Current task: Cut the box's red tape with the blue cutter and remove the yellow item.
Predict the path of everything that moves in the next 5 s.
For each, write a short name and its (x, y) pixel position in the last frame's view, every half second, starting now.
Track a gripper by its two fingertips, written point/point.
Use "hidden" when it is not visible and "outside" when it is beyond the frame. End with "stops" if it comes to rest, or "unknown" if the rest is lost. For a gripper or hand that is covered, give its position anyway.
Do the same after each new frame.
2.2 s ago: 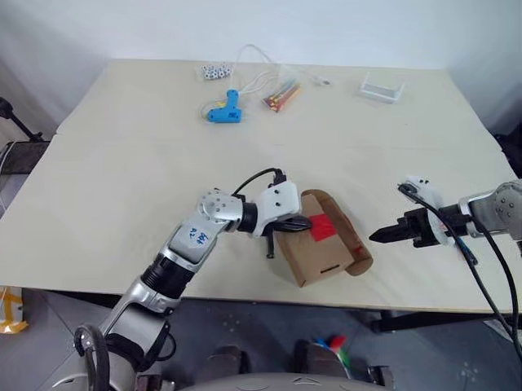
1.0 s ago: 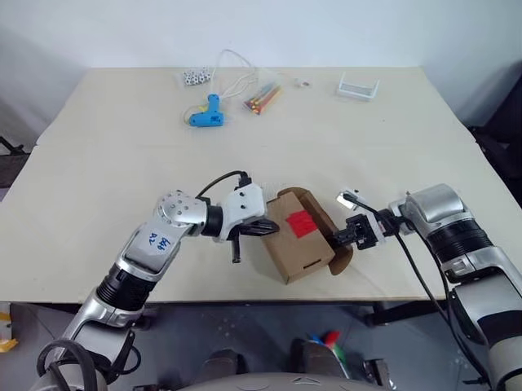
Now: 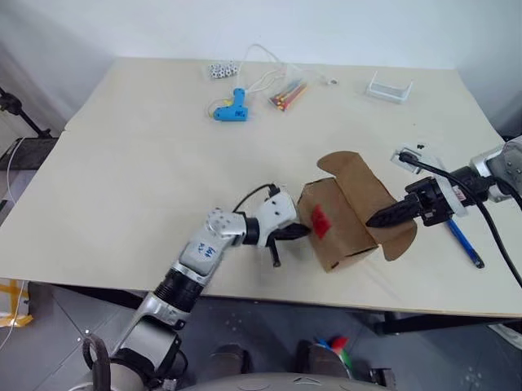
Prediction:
left gripper: (312, 232)/(310, 229) (310, 237)/(309, 234) (304, 236)/(302, 234) (299, 236)/(298, 234) (344, 219)/(343, 215) (349, 213)/(347, 210) (327, 226)/(325, 223) (296, 240)/(294, 237) (303, 230)/(302, 226) (340, 233)/(339, 230) (310, 242)/(308, 239)
right gripper: (365, 225)/(368, 222) (369, 223)/(371, 219) (370, 222)/(373, 219) (369, 222)/(373, 219) (368, 220)/(371, 217) (367, 218)/(370, 214) (389, 210)/(391, 207) (387, 217)/(390, 213) (380, 218)/(383, 214) stops

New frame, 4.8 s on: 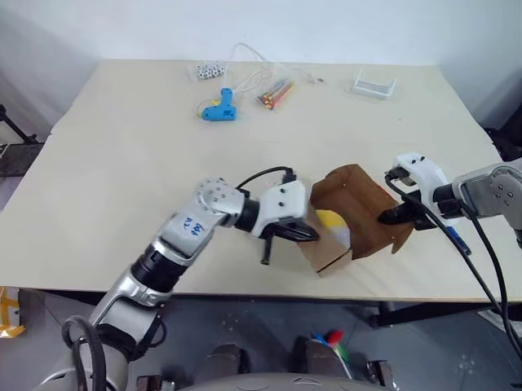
cardboard box with red tape: (352, 219) (347, 218) (346, 214) (342, 213) (345, 215) (354, 216) (354, 216) (352, 218) (348, 218) stops
yellow and white capsule plush: (329, 231) (319, 232) (310, 235) (302, 236) (304, 237) (311, 237) (312, 237) (300, 226) (268, 195) (206, 201) (160, 221)
left gripper: (320, 239)/(318, 235) (295, 248)/(294, 244) (271, 236)/(266, 221) (211, 246)/(203, 221) (176, 250)/(170, 215) (269, 236)/(271, 199) (309, 246)/(317, 215) (296, 232)/(302, 211) (262, 195)/(261, 180) (202, 203)/(198, 186) (120, 244)/(114, 223)
right gripper: (377, 219)/(379, 216) (382, 218)/(384, 215) (377, 215)/(398, 202) (384, 216)/(407, 185) (387, 237)/(394, 186) (376, 259)/(384, 205) (370, 262)/(385, 210) (363, 261)/(381, 210) (357, 259)/(372, 207) (345, 261)/(354, 206) (358, 258)/(364, 207)

